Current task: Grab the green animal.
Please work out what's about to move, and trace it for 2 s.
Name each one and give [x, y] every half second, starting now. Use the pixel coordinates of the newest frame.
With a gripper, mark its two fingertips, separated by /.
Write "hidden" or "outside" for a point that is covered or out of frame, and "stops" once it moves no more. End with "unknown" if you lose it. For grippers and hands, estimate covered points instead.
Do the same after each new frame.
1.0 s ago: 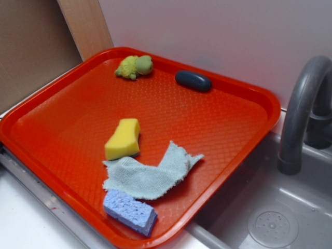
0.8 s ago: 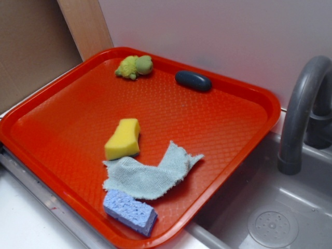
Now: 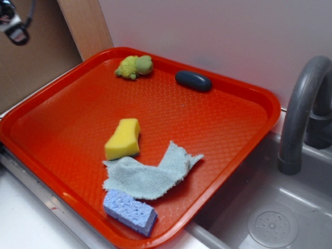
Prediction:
green plush turtle: [134, 67] [134, 67] [134, 67] [130, 70] [114, 65]
robot's right gripper: [12, 15]/[25, 38] [96, 34]/[100, 58] [133, 56]/[134, 78] [139, 62]/[140, 79] [122, 66]/[123, 80]

